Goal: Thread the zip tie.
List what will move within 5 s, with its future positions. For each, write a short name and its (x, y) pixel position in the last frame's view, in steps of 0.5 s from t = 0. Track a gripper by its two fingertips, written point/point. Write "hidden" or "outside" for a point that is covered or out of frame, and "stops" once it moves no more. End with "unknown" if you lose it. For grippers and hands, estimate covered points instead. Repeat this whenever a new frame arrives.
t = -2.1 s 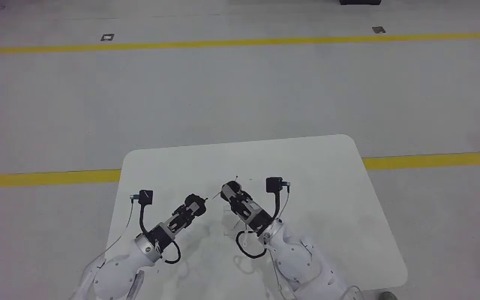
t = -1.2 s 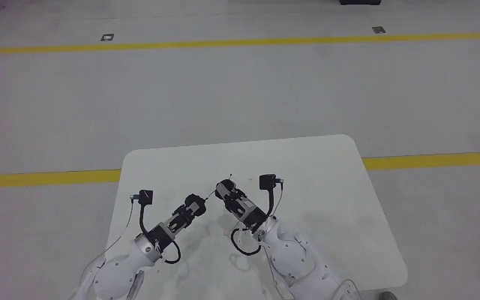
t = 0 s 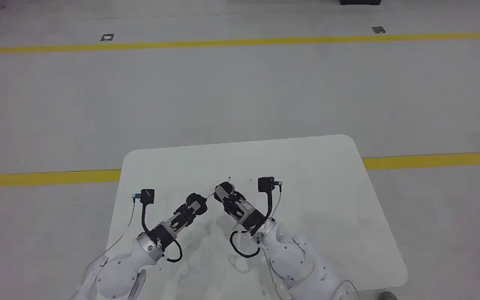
black zip tie: (219, 190) (221, 190) (226, 190) (232, 189) (237, 187) (241, 183) (246, 179) (245, 177) (236, 178) stops
black zip tie: (195, 206) (196, 207) (196, 206) (196, 206) (197, 205) (201, 203) (205, 201) stops
left gripper: (202, 198)/(203, 202) (203, 199)/(204, 202) (203, 198)/(204, 202) (203, 198)/(204, 201) (204, 197)/(205, 200) (207, 196)/(209, 199) (211, 194)/(212, 198) stops
right gripper: (218, 187)/(221, 189) (220, 187)/(222, 190) (225, 187)/(227, 189) (230, 186)/(232, 189) (235, 184)/(237, 187) (240, 180)/(242, 182) (244, 176)/(246, 178) (243, 174)/(245, 176) (234, 176)/(236, 178) stops

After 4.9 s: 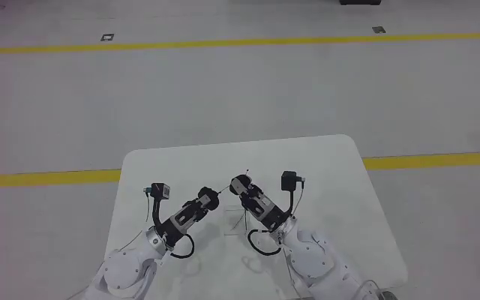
black zip tie: (236, 181) (234, 184) (237, 182) (240, 180) (238, 179) (233, 178) (240, 178) (244, 180) (246, 186) stops
black zip tie: (207, 200) (207, 200) (207, 200) (207, 200) (207, 200) (207, 200) (207, 200) (209, 202) (214, 207) (217, 211) (216, 213)
left gripper: (213, 193)/(215, 197) (213, 193)/(215, 197) (213, 193)/(215, 197) (213, 193)/(215, 197) (213, 193)/(215, 197) (213, 193)/(215, 197) (213, 193)/(215, 197) (216, 195)/(217, 199) (221, 200)/(223, 204) (223, 205)/(225, 208) (223, 207)/(224, 210)
right gripper: (234, 179)/(236, 181) (233, 182)/(235, 184) (236, 180)/(238, 182) (238, 178)/(240, 180) (236, 176)/(239, 179) (232, 175)/(234, 178) (238, 175)/(240, 178) (242, 178)/(244, 180) (244, 184)/(246, 186) stops

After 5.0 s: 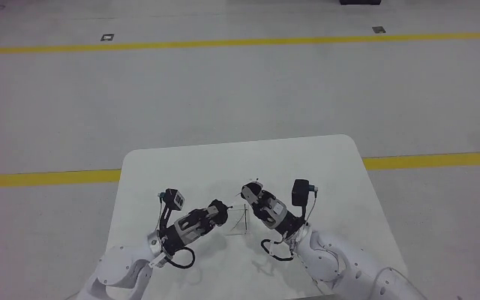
black zip tie: (247, 189) (247, 190) (249, 186) (244, 188) (251, 182) (259, 175) (259, 174) (256, 179) (252, 183) (249, 184) (248, 185)
right gripper: (245, 187)/(247, 189) (245, 187)/(247, 190) (246, 185)/(249, 187) (242, 186)/(244, 188) (248, 180)/(251, 182) (257, 173)/(259, 175) (257, 173)/(259, 175) (253, 179)/(255, 181) (249, 182)/(251, 184) (246, 184)/(249, 186) (245, 184)/(248, 186)

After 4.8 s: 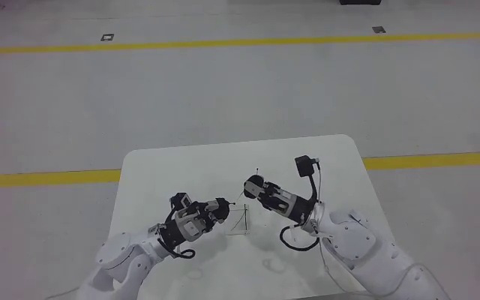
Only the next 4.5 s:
black zip tie: (249, 184) (247, 185) (247, 188) (247, 189) (252, 185) (249, 186) (247, 188) (245, 191) (243, 194) (241, 196)
right gripper: (246, 184)/(248, 186) (245, 184)/(247, 187) (244, 187)/(246, 189) (244, 187)/(246, 190) (249, 184)/(251, 186) (246, 185)/(249, 187) (244, 187)/(246, 189) (242, 190)/(244, 192) (240, 193)/(242, 195) (239, 195)/(241, 197)

